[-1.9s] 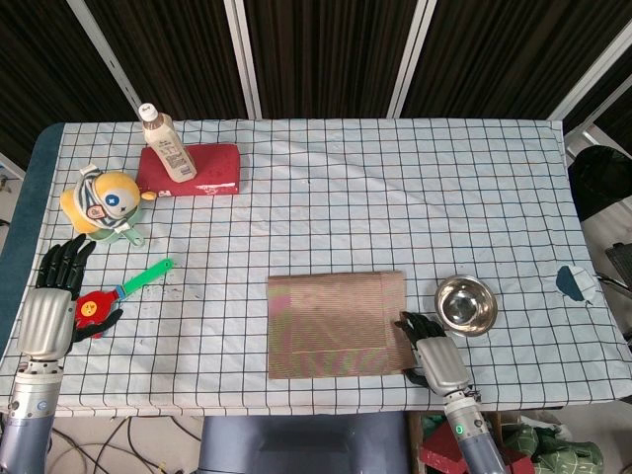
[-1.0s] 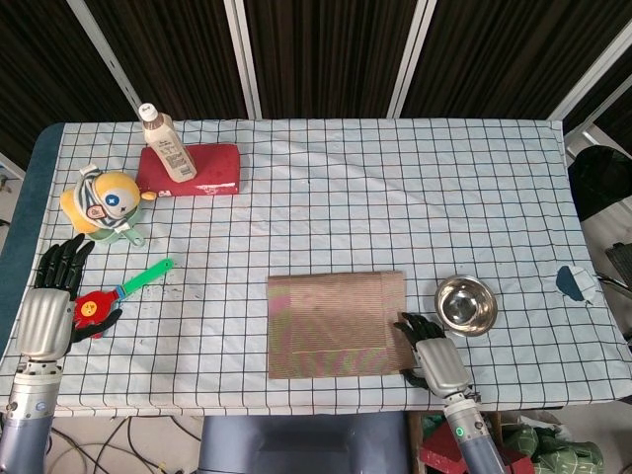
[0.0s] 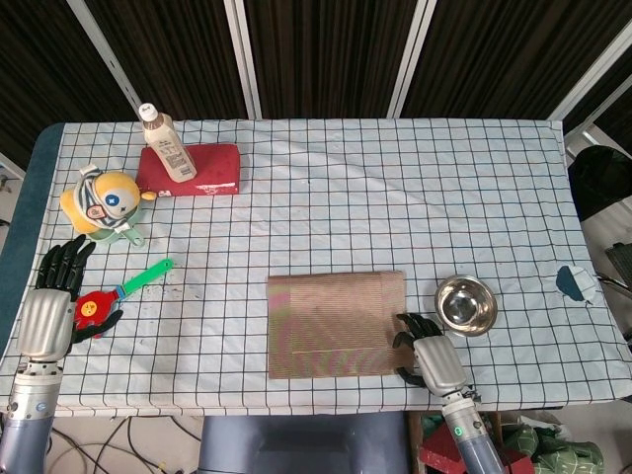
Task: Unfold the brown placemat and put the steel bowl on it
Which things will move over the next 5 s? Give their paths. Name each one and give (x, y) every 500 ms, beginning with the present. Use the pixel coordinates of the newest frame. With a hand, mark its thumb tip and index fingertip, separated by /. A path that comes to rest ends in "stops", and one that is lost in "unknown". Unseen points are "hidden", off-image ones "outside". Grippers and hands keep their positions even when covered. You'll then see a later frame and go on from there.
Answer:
brown placemat: (339, 325) (339, 325) (339, 325) (338, 328) (338, 327) (338, 317) (335, 293) (337, 290) stops
left robot hand: (121, 311)/(95, 243) (121, 311)/(95, 243) (122, 312)/(96, 243) (123, 313)/(96, 244) (120, 312)/(91, 243) (111, 303)/(80, 234) (116, 304)/(87, 236) (117, 304)/(88, 236) stops
right robot hand: (398, 369)/(395, 346) (396, 368)/(392, 350) (394, 362)/(393, 356) (389, 362)/(388, 356) (384, 340)/(383, 333) (378, 264)/(378, 256) (377, 210)/(379, 201) (367, 213)/(381, 171) (363, 217)/(381, 158) (389, 253)/(405, 190) (423, 320)/(432, 257)

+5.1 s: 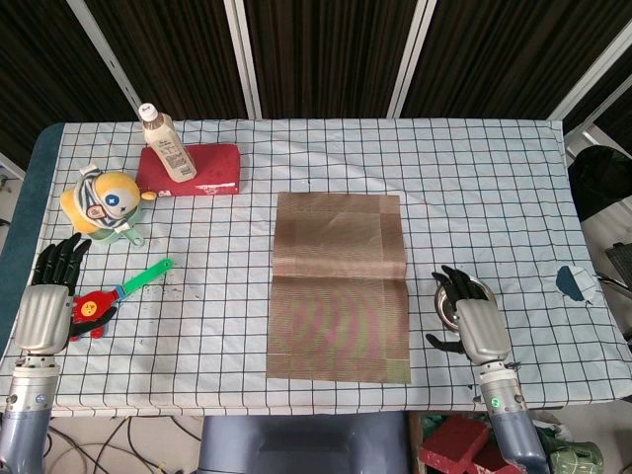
left robot hand: (116, 309)/(90, 241) (120, 315)/(104, 247) (138, 326)/(143, 262) (186, 337)/(215, 289) (220, 357)/(258, 319) (240, 368)/(280, 335) (251, 370)/(291, 339) (260, 372)/(298, 344) (265, 370)/(293, 347) (270, 362)/(293, 345) (271, 361)/(291, 346)
right robot hand: (428, 336)/(433, 275) (445, 353)/(447, 293) (476, 337)/(481, 279) (482, 330)/(492, 273) (485, 326)/(498, 267) (490, 323)/(504, 264) (494, 320)/(508, 262) (496, 319)/(511, 262) stops

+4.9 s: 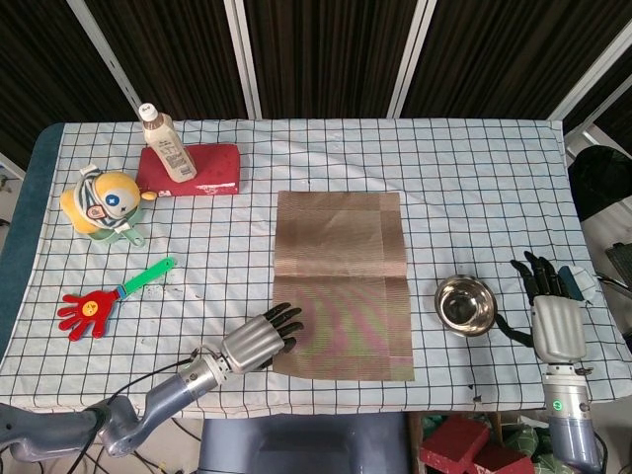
brown placemat: (342, 285) (338, 286) (338, 292) (329, 316) (301, 317) (276, 309) (277, 295) (280, 285) (278, 281) (274, 283) (273, 283)
left robot hand: (272, 361)/(292, 346) (267, 358)/(284, 346) (274, 365)/(286, 357) (270, 395)/(279, 388) (217, 364)/(228, 354) (178, 322)/(188, 309) (186, 287)/(194, 274) (198, 262)/(203, 249) (195, 255)/(201, 238) (169, 262)/(171, 218) (123, 285)/(109, 227)
right robot hand: (497, 316)/(512, 262) (498, 314)/(514, 260) (502, 310)/(521, 257) (503, 310)/(522, 257) (497, 314)/(513, 260) (492, 317)/(504, 263) (492, 318)/(504, 264) (492, 318)/(504, 265) (491, 319)/(504, 266) (491, 321)/(503, 266) (485, 321)/(495, 262)

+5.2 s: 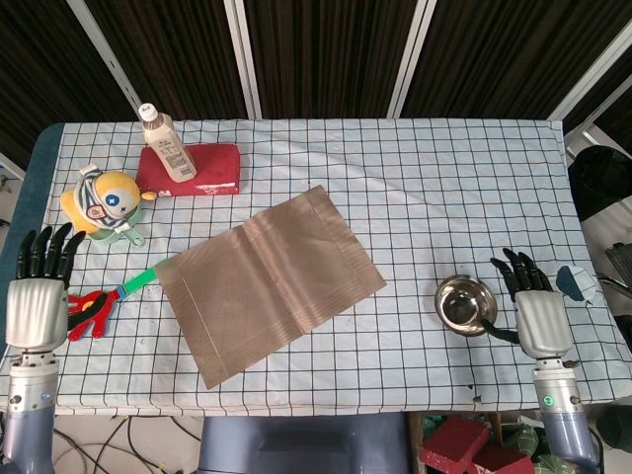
brown placemat: (273, 283) (273, 283) (273, 283) (273, 283) (273, 283) (272, 283) (267, 282) (259, 280) stops
left robot hand: (105, 295)/(84, 233) (88, 296)/(56, 234) (89, 290)/(53, 228) (89, 286)/(52, 224) (89, 284)/(50, 221) (90, 283)/(50, 221) (91, 283)/(51, 221) stops
right robot hand: (483, 321)/(492, 260) (431, 311)/(419, 258) (394, 301)/(374, 254) (386, 292)/(365, 246) (381, 293)/(360, 248) (376, 293)/(356, 249) (371, 288)/(352, 248) (365, 281)/(349, 248) (364, 280)/(349, 248) (361, 281)/(347, 252) (356, 280)/(346, 259)

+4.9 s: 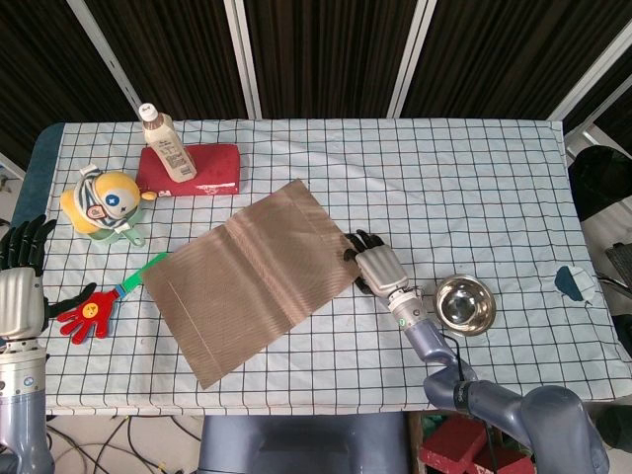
brown placemat: (255, 279) (254, 282) (271, 291) (308, 301) (308, 308) (308, 309) (309, 312) (308, 316) stops
left robot hand: (95, 284)/(55, 221) (97, 284)/(57, 221) (100, 287)/(62, 223) (103, 291)/(68, 226) stops
right robot hand: (357, 280)/(346, 258) (352, 276)/(347, 269) (368, 290)/(364, 284) (408, 305)/(403, 299) (393, 313)/(388, 308) (397, 316)/(392, 313) (396, 335)/(390, 331) (393, 347)/(388, 343) (392, 351)/(387, 347) (388, 356)/(383, 347) (386, 359)/(385, 326)

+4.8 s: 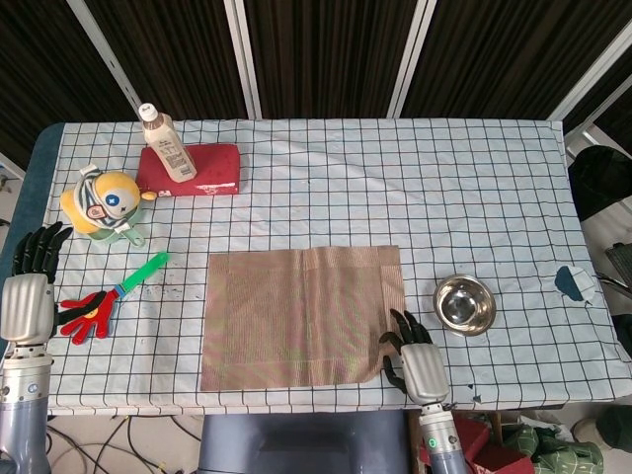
steel bowl: (465, 305) (465, 305) (465, 305) (465, 305) (465, 305) (467, 299) (462, 292) (447, 285) (415, 277) (364, 291) (320, 309)
right robot hand: (386, 357)/(380, 341) (387, 360)/(393, 305) (402, 350)/(411, 288) (417, 343)/(421, 300) (436, 334)/(441, 301) (453, 324)/(459, 299) (457, 320)/(459, 303) (447, 314)/(449, 301) (418, 307)/(419, 295) (371, 321)/(370, 308) (332, 340)/(330, 319)

